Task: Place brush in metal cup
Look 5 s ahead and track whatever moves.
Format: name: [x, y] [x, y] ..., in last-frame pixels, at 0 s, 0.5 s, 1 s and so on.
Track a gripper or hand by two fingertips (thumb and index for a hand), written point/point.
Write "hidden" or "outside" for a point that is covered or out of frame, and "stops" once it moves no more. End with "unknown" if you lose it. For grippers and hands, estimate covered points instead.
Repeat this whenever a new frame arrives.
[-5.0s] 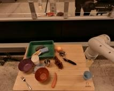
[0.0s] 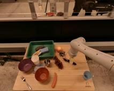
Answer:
dish brush with black handle: [67, 59] [67, 59] [67, 59] [67, 59] [67, 59] [67, 59] [67, 59] [67, 59] [67, 58] [67, 57] [67, 55]
human hand: outside outside outside outside [48, 16]/[46, 16] [48, 16]/[46, 15] [48, 15]/[46, 14] [53, 15]/[50, 15] [51, 15]/[49, 15] [44, 15]/[42, 15] [44, 14]/[41, 12]
robot's right gripper: [71, 63]/[67, 53] [69, 63]/[66, 53] [69, 64]/[66, 54] [69, 64]/[66, 54] [69, 64]/[66, 55] [69, 64]/[65, 55] [67, 64]/[65, 55] [66, 63]/[65, 54] [65, 60]/[66, 55] [66, 57]/[66, 57] [67, 55]/[67, 55]

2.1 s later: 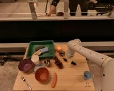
dish brush with black handle: [67, 59] [67, 59] [67, 59] [67, 59] [67, 58] [67, 56] [66, 55] [62, 55] [60, 55] [59, 56] [58, 57]
human hand: [48, 16]/[46, 15] [48, 15]/[46, 15] [49, 15]/[47, 15] [53, 15]/[50, 15] [50, 15]/[47, 15] [44, 15]/[42, 14] [44, 14]/[42, 12] [47, 15]/[45, 13] outside outside outside
robot's right gripper: [69, 64]/[66, 55] [68, 64]/[65, 55] [67, 64]/[65, 54] [66, 62]/[65, 54] [65, 60]/[66, 56] [66, 57]/[66, 57] [66, 55]/[66, 55] [59, 56]/[59, 55] [56, 56]/[55, 55] [54, 57]/[54, 57] [55, 59]/[54, 57]

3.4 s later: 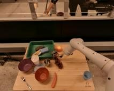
dish brush with black handle: [62, 55] [61, 55] [59, 56] [58, 56] [57, 57] [55, 57] [54, 58] stops
robot's right gripper: [61, 56]/[61, 55] [57, 56]/[56, 55] [54, 57]/[54, 56] [55, 58]/[54, 57] [57, 61]/[53, 55] [59, 62]/[53, 54] [57, 57]/[55, 54] [56, 57]/[53, 54] stops

